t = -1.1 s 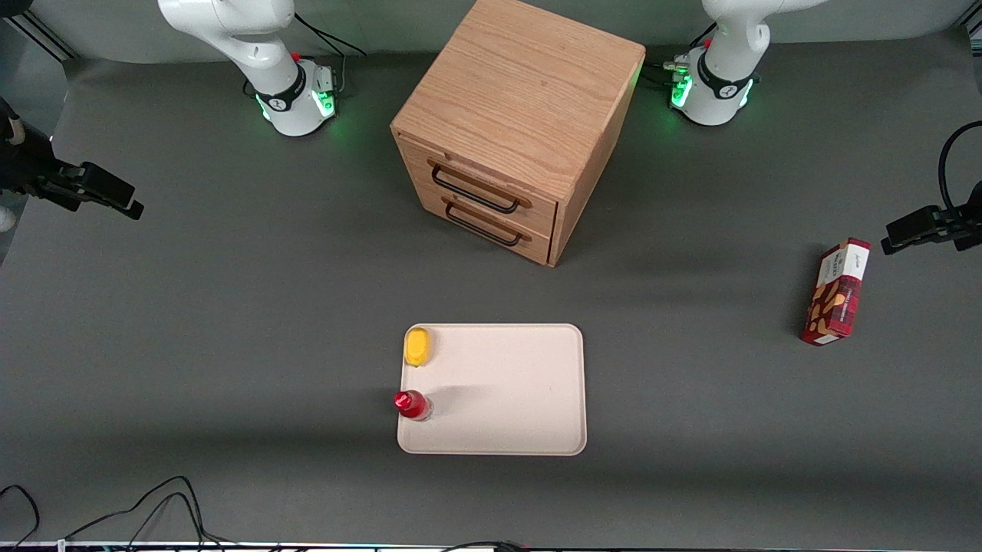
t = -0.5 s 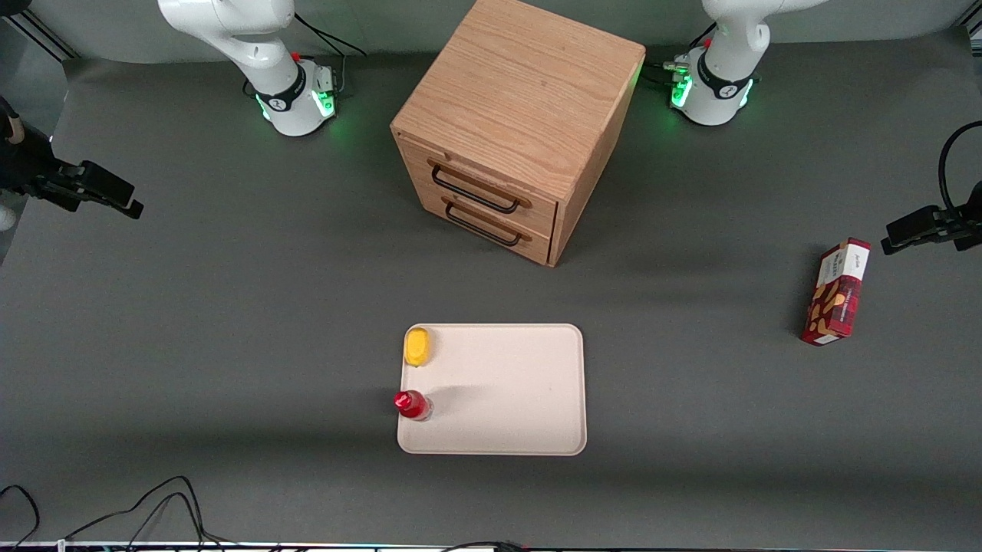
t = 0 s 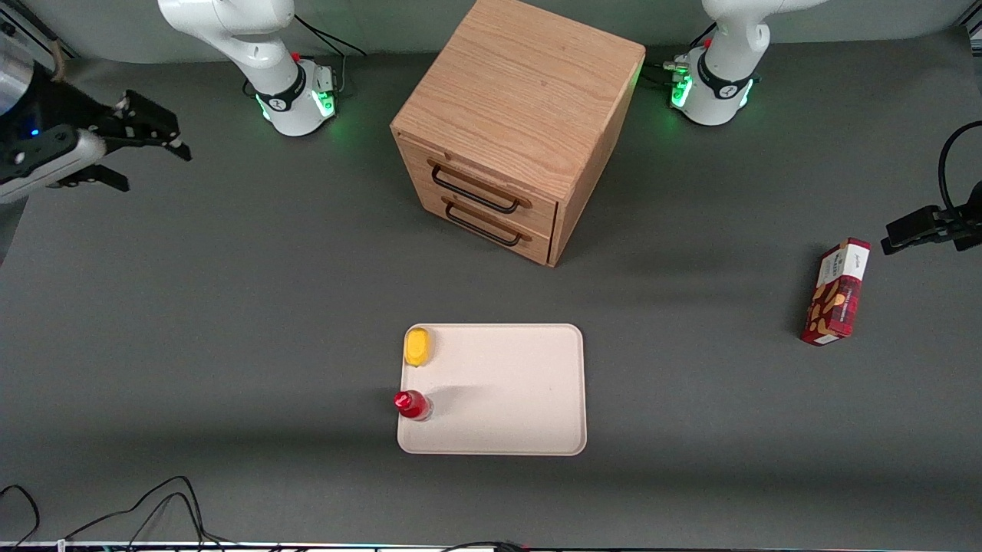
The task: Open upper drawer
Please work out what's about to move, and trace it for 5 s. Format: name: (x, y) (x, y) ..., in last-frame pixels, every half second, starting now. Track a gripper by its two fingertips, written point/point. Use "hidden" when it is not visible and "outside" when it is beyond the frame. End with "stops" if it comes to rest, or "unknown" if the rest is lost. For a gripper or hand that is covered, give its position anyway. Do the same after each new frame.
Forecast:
wooden upper drawer with black handle: (508, 129) (508, 129) (508, 129) (508, 129) (508, 129) (508, 129) (505, 134) (497, 148) (487, 168) (475, 189) (462, 210)
gripper: (135, 185)/(191, 156) (298, 164)/(324, 107) (392, 198)/(410, 148) (428, 223)/(450, 180) (437, 224)/(460, 184) (447, 227)/(470, 187) (451, 235)/(475, 197) (444, 255)/(470, 218) (430, 276)/(456, 240) (414, 297)/(442, 261) (401, 315)/(429, 281)

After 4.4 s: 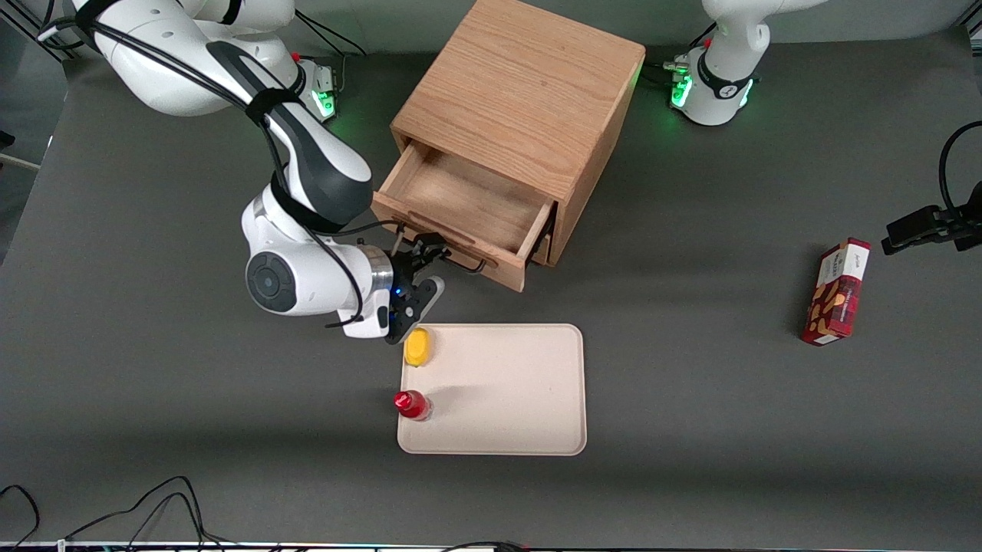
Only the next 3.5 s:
wooden upper drawer with black handle: (479, 182) (466, 204) (453, 226) (448, 234) stops
gripper: (420, 289)/(447, 253) (404, 312)/(432, 278) (390, 332)/(419, 299) (384, 345)/(413, 313) (351, 341)/(385, 302) (225, 258)/(285, 220) (81, 111)/(158, 100) (128, 135)/(187, 137)

